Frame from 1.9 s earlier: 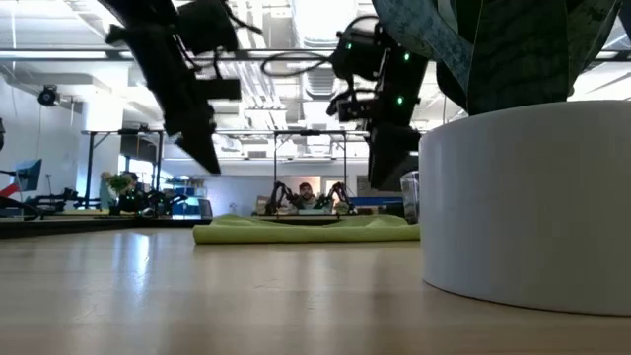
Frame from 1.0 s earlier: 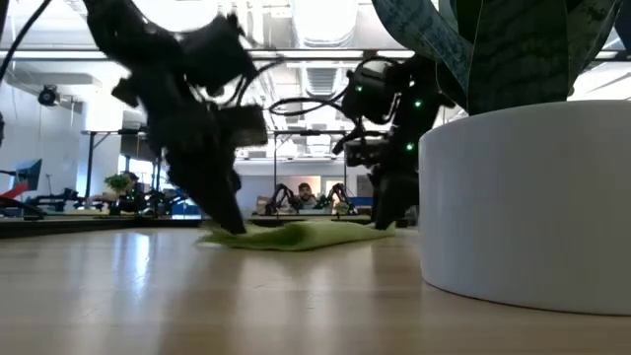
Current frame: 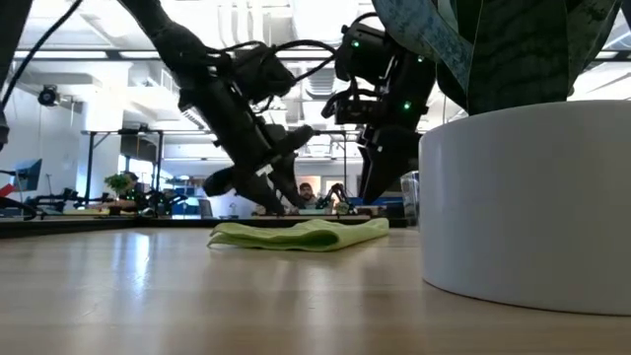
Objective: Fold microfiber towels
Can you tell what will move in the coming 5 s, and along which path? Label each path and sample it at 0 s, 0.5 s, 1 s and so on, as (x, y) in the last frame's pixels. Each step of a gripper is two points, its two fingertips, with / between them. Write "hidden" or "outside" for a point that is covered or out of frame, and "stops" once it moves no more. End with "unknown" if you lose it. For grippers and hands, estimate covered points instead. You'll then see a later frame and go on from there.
green microfiber towel: (300, 235) (300, 235) (300, 235) (300, 235) (300, 235) (300, 234) (301, 234) (299, 235) (294, 235) (290, 235) (281, 235)
robot's left gripper: (284, 213)/(297, 207) (301, 222)/(314, 218) (294, 223)/(307, 219) (295, 230)/(309, 226) (299, 225)/(310, 222) (305, 221)/(311, 219) (306, 220)/(308, 219) (304, 225)/(310, 223) (303, 221)/(303, 221) (286, 223)/(286, 223) (281, 207)/(281, 207)
robot's right gripper: (364, 211)/(360, 205) (373, 214)/(369, 208) (373, 214)/(368, 208) (371, 214)/(367, 208) (371, 214)/(367, 208) (371, 214)/(367, 208) (371, 214)/(367, 208) (372, 214)/(368, 208) (374, 215)/(369, 209) (376, 216)/(372, 210) (371, 211)/(368, 205)

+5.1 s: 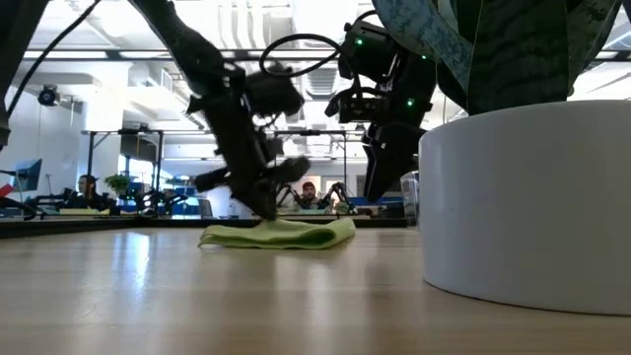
green microfiber towel: (279, 235) (277, 235) (267, 234) (252, 235) (263, 236) (261, 236) (260, 236) (260, 236) (260, 236) (267, 227) (253, 201)
robot's left gripper: (273, 219)/(273, 219) (270, 222)/(270, 222) (247, 226)/(247, 226) (222, 215)/(233, 218) (243, 211)/(254, 212) (226, 226)/(237, 228) (239, 174)/(240, 173) (222, 227)/(204, 238) (208, 257)/(193, 270) (199, 290)/(198, 291) (203, 160)/(203, 159)
robot's right gripper: (368, 210)/(365, 204) (348, 205)/(349, 199) (322, 216)/(326, 212) (303, 261)/(306, 257) (304, 201)/(305, 199) (307, 245)/(303, 239) (301, 202)/(293, 198) (323, 244)/(309, 230) (320, 266)/(308, 252) (318, 258)/(318, 257) (333, 181)/(333, 181)

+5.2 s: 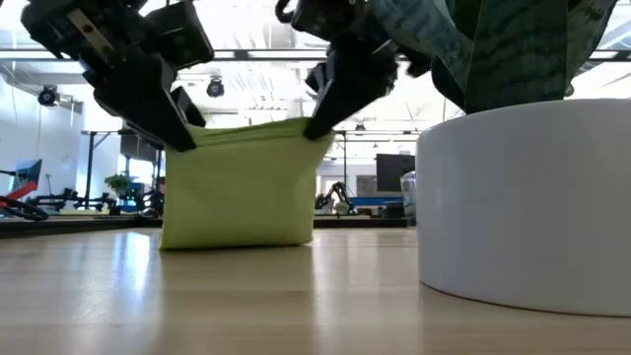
green microfiber towel: (243, 186) (233, 197) (224, 208) (218, 214) (201, 211) (184, 209) (169, 209) (163, 218) (159, 224) (159, 224) (222, 225)
robot's left gripper: (188, 154)/(187, 154) (175, 185)/(174, 185) (185, 193)/(185, 193) (190, 182)/(190, 182) (177, 191)/(177, 191) (172, 166)/(172, 166) (150, 183)/(150, 183) (134, 187)/(142, 191) (153, 162)/(172, 165) (158, 167)/(175, 163) (161, 164)/(175, 157)
robot's right gripper: (309, 152)/(309, 153) (262, 191)/(262, 191) (257, 184)/(257, 184) (255, 192)/(255, 192) (241, 171)/(241, 171) (226, 155)/(226, 154) (204, 188)/(204, 188) (200, 180)/(211, 175) (198, 193)/(212, 191) (165, 197)/(183, 203) (254, 250)/(265, 248)

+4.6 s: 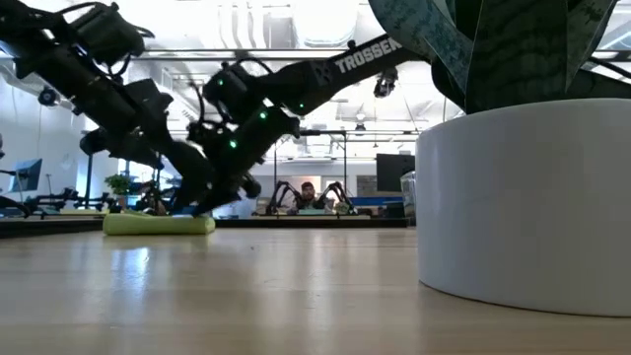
green microfiber towel: (159, 224) (238, 226) (224, 226) (211, 226) (211, 226) (217, 220) (213, 221) (213, 225) (215, 225) (223, 226) (196, 228)
robot's left gripper: (162, 166)/(178, 160) (162, 164)/(175, 157) (155, 187)/(166, 185) (152, 204)/(166, 200) (162, 219)/(169, 219) (185, 206)/(185, 206) (195, 199)/(195, 199) (206, 219)/(210, 223) (187, 176)/(198, 185) (186, 153)/(192, 148) (186, 153)/(184, 144)
robot's right gripper: (175, 209)/(193, 212) (283, 250)/(291, 248) (261, 219)/(276, 219) (218, 189)/(234, 193) (217, 187)/(233, 191) (217, 189)/(233, 193) (240, 150)/(252, 155) (221, 171)/(231, 175) (241, 177)/(254, 179) (253, 232)/(266, 227) (231, 181)/(243, 187)

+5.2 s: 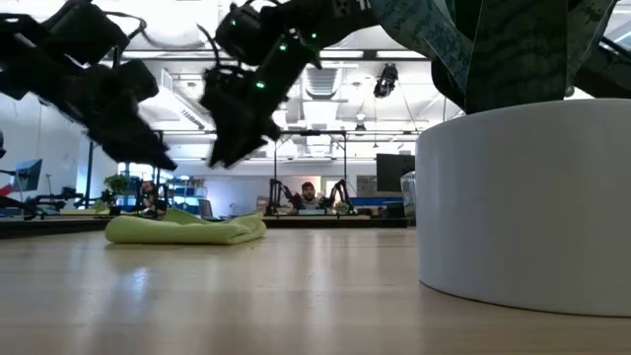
green microfiber towel: (185, 229) (192, 230) (227, 230) (262, 230) (274, 229) (282, 224) (336, 201) (410, 182) (434, 177) hidden hidden
robot's left gripper: (174, 167)/(167, 153) (148, 198)/(134, 186) (158, 180)/(145, 166) (182, 165)/(176, 153) (181, 172)/(173, 160) (190, 157)/(183, 143) (193, 151)/(186, 135) (190, 157)/(182, 142) (190, 156)/(182, 142) (190, 158)/(182, 144) (190, 162)/(183, 149)
robot's right gripper: (215, 168)/(228, 169) (247, 231)/(261, 228) (286, 204)/(299, 201) (284, 218)/(305, 217) (295, 251)/(314, 249) (297, 255)/(298, 255) (343, 193)/(343, 193) (396, 152)/(396, 152) (464, 158)/(464, 158) (497, 191)/(497, 191) (507, 192)/(514, 189)

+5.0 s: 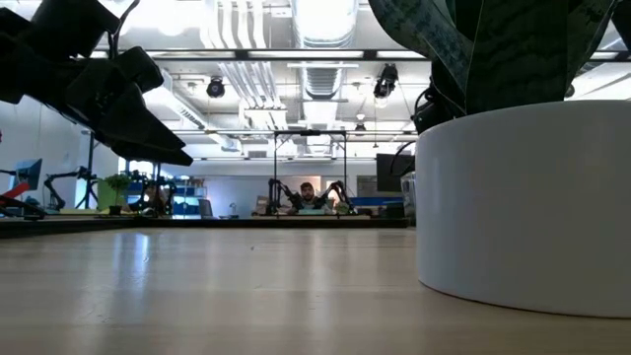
robot's left gripper: (190, 162)/(183, 149) (190, 162)/(183, 149) (190, 162)/(183, 150) (190, 162)/(183, 150) (190, 162)/(184, 148) (191, 158)/(186, 143) (191, 158)/(186, 143) (194, 154)/(188, 140) (213, 109)/(214, 89) (203, 47)/(206, 23) (169, 50)/(161, 25)
robot's right gripper: (507, 192)/(514, 189) (490, 164)/(495, 163) (505, 197)/(505, 197) (505, 199)/(505, 199) (522, 177)/(522, 176) (538, 211)/(538, 211) (495, 177)/(495, 177) (460, 211)/(460, 211) (445, 138)/(445, 138) (431, 70)/(431, 70) (496, 19)/(496, 19)

